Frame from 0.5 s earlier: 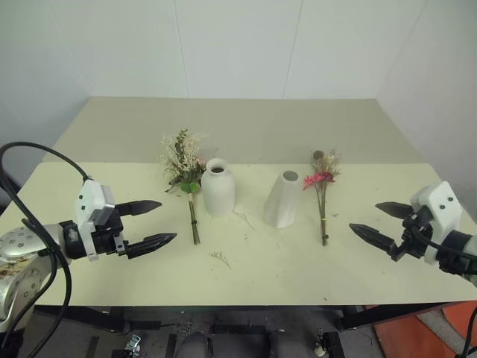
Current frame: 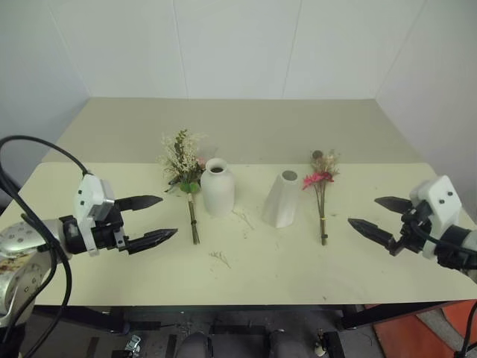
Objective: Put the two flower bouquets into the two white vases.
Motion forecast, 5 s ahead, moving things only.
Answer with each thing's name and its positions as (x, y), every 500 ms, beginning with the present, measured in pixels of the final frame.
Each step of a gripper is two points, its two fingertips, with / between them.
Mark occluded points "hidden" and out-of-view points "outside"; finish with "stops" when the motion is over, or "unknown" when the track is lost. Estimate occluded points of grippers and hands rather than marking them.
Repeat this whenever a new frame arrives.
dried bouquet with bright pink flowers: (321, 190) (321, 190) (321, 190) (336, 156) (359, 101) (345, 75) (319, 74) (303, 81) (298, 104) (291, 127) (300, 126)
left gripper: (163, 199)/(178, 230) (184, 182)/(194, 215) (205, 164)/(209, 200) (208, 162)/(212, 199) (208, 165)/(212, 201) (208, 164)/(212, 200) (206, 164)/(212, 198) (206, 163)/(211, 198) (206, 163)/(211, 197) (199, 164)/(207, 197) (165, 182)/(181, 209)
right gripper: (374, 200)/(347, 219) (349, 203)/(332, 216) (324, 206)/(317, 212) (328, 180)/(324, 183) (344, 138)/(339, 142) (327, 120)/(322, 123) (305, 123)/(300, 126) (291, 131)/(285, 133) (295, 151)/(285, 156) (318, 166)/(293, 183) (308, 184)/(295, 213)

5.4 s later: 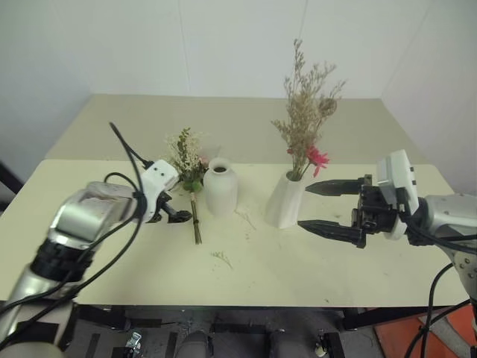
cream bouquet with green leaves: (186, 179) (178, 180) (171, 143) (156, 54) (205, 38) (218, 48) (227, 65) (225, 81) (225, 101) (219, 112) (216, 113)
left gripper: (172, 198)/(192, 216) (175, 203)/(184, 212) (164, 173)/(168, 178) (162, 102)/(167, 105) (206, 96)/(210, 99) (216, 110)/(220, 113) (221, 122)/(226, 125) (219, 136)/(223, 139) (211, 138)/(228, 150) (184, 140)/(203, 159) (161, 161)/(176, 188)
right gripper: (305, 189)/(297, 222) (312, 189)/(303, 223) (316, 189)/(305, 222) (317, 187)/(302, 217) (317, 190)/(301, 218) (320, 188)/(302, 217) (320, 188)/(301, 217) (321, 187)/(302, 216) (320, 184)/(301, 213) (320, 185)/(300, 214) (329, 185)/(310, 213)

